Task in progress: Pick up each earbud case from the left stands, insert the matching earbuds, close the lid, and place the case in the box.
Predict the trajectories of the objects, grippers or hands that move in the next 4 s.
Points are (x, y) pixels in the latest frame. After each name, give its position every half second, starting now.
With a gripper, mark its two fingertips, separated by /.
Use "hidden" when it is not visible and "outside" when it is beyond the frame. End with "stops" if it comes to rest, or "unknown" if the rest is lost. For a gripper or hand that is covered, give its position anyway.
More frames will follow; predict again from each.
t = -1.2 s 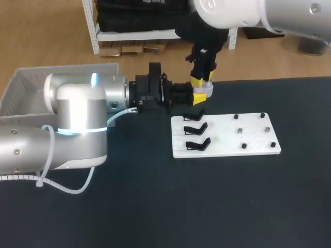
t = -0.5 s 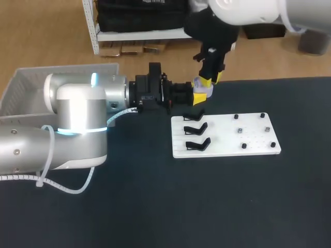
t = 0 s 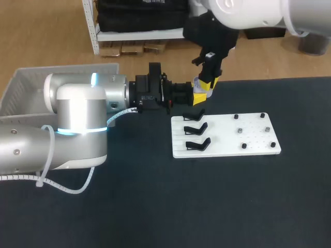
lavender earbud case: (203, 88) (203, 88) (203, 88) (203, 88) (203, 89) (203, 89) (183, 79) (128, 73) (89, 71)
robot's left gripper: (204, 90)/(205, 95) (204, 90)/(205, 95) (204, 90)/(205, 95) (204, 90)/(205, 95) (204, 90)/(205, 95) (204, 90)/(205, 95) (188, 80)/(189, 86) (127, 68)/(129, 74) (78, 79)/(81, 84)
robot's right gripper: (207, 90)/(210, 88) (204, 90)/(207, 88) (202, 76)/(207, 73) (202, 73)/(210, 70) (206, 78)/(213, 75) (215, 67)/(227, 66) (220, 67)/(248, 69) stops

